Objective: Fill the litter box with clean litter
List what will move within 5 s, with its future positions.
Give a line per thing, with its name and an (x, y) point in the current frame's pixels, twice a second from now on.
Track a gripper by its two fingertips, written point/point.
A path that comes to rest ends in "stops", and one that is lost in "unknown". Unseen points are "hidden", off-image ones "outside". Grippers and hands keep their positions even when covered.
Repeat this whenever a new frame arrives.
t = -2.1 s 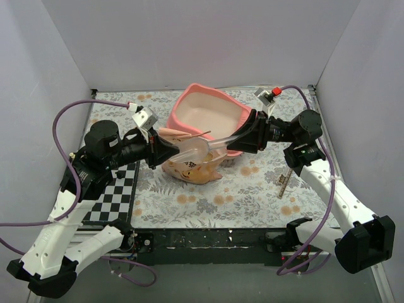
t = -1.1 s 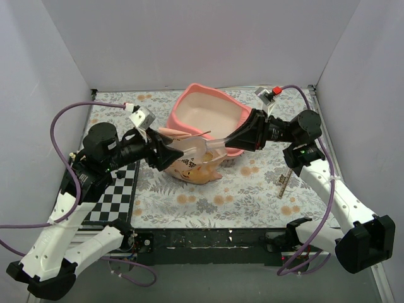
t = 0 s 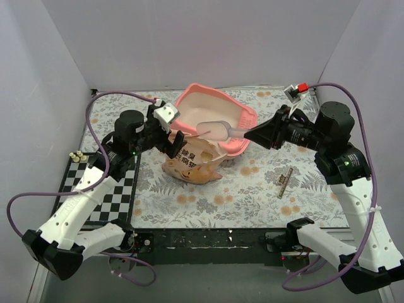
clear plastic scoop: (225, 131) (229, 135) (230, 142) (221, 153) (208, 159) (198, 162) (194, 166) (189, 168) (187, 168) (195, 167) (202, 166)
orange printed litter bag: (194, 160) (193, 160) (193, 161) (189, 165) (181, 169) (177, 171) stops
robot's left gripper: (169, 124)/(187, 141) (180, 135)/(186, 142) (178, 142)/(179, 143) (167, 153)/(168, 154) (161, 158)/(163, 159) (159, 160)/(161, 161) (163, 158)/(164, 159) (166, 157)/(167, 158) (166, 156)/(168, 157) (162, 151)/(164, 153) (161, 157)/(162, 159)
robot's right gripper: (245, 133)/(247, 131) (248, 137)/(251, 134) (247, 140)/(250, 139) (240, 147)/(244, 146) (220, 154)/(224, 153) (208, 154)/(212, 153) (208, 161)/(211, 161) (202, 166)/(204, 167) (192, 167)/(194, 169) (188, 168)/(189, 169) (208, 165)/(209, 166)

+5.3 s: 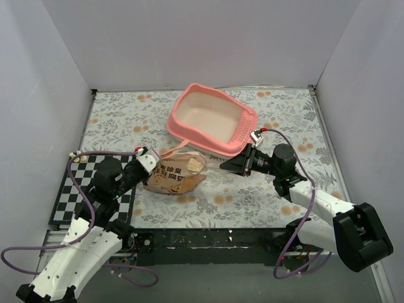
clear plastic scoop: (207, 165) (213, 167) (215, 165) (216, 158) (220, 134) (222, 113) (225, 130) (225, 123) (222, 121) (204, 150) (199, 159)
robot's right gripper: (220, 164)/(221, 166) (231, 169)/(231, 171) (234, 168)/(235, 170) (237, 161)/(237, 163) (240, 140)/(240, 142) (238, 117)/(239, 120) (236, 129)/(240, 131) (229, 104)/(234, 104) (232, 118)/(237, 117) (217, 148)/(220, 146) (217, 158)/(221, 156)

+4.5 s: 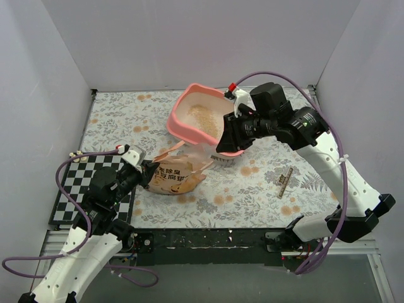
clear plastic scoop: (203, 151) (199, 159) (194, 167) (185, 175) (187, 173) (196, 167) (209, 166) (213, 167) (213, 165) (214, 153) (215, 138)
robot's right gripper: (217, 149)/(220, 147) (217, 158)/(220, 156) (201, 168)/(205, 166) (194, 176)/(197, 176) (194, 174)/(195, 175) (209, 165)/(209, 166) (226, 165)/(226, 166) (232, 168)/(232, 170) (234, 166)/(234, 168) (236, 160)/(235, 163) (236, 142)/(236, 145)

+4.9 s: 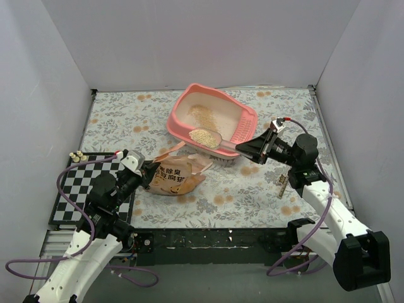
clear plastic scoop: (215, 141) (215, 121) (223, 117) (226, 127) (217, 146) (205, 157) (205, 149) (201, 162) (193, 168) (182, 174) (180, 174)
robot's right gripper: (236, 146)/(236, 148) (232, 124)/(233, 127) (234, 117)/(237, 119) (226, 116)/(230, 115) (230, 142)/(234, 140) (221, 156)/(224, 154) (220, 149)/(223, 147) (215, 161)/(218, 159) (201, 167)/(204, 166) (191, 176)/(193, 176) (191, 174)/(191, 176)

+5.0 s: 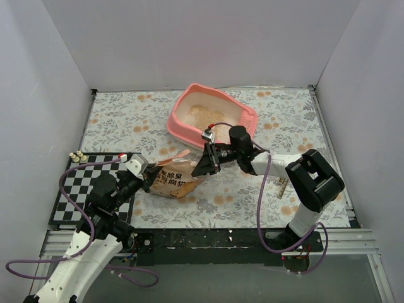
clear plastic scoop: (180, 174) (191, 170) (202, 169) (210, 170) (210, 170) (209, 168) (209, 166) (208, 161) (208, 144) (207, 121) (211, 118)
robot's right gripper: (191, 174)/(192, 176) (204, 169)/(204, 170) (221, 168)/(221, 169) (227, 171)/(227, 173) (227, 170)/(227, 172) (228, 169)/(229, 172) (229, 167)/(229, 169) (231, 165)/(231, 168) (230, 149)/(229, 152) (225, 124)/(224, 127) (223, 120)/(225, 122)

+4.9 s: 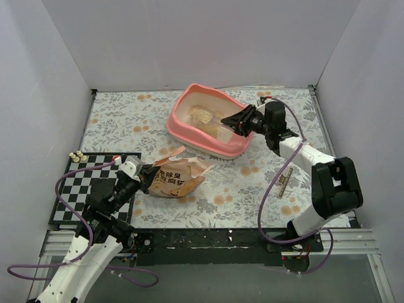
clear plastic scoop: (209, 118) (224, 119) (250, 117) (270, 138) (275, 158) (273, 165) stops
orange printed litter bag: (177, 177) (177, 177) (177, 177) (177, 177) (177, 177) (177, 177) (177, 177) (178, 177) (188, 176) (193, 176) (193, 179)
pink litter box: (212, 121) (212, 121) (212, 121) (212, 121) (212, 121) (212, 121) (212, 121) (212, 120) (210, 114) stops
robot's left gripper: (159, 164)/(161, 165) (159, 164)/(161, 165) (159, 164)/(161, 166) (158, 166)/(160, 167) (159, 166)/(161, 167) (160, 165)/(162, 166) (162, 163)/(163, 165) (165, 163)/(166, 164) (179, 164)/(180, 166) (189, 163)/(189, 165) (182, 172)/(183, 174)
robot's right gripper: (222, 120)/(224, 123) (234, 117)/(237, 119) (243, 114)/(247, 114) (279, 130)/(284, 132) (278, 146)/(282, 148) (271, 151)/(279, 155) (245, 144)/(252, 144) (231, 168)/(239, 167) (232, 152)/(239, 152) (233, 136)/(242, 132) (235, 162)/(237, 154)

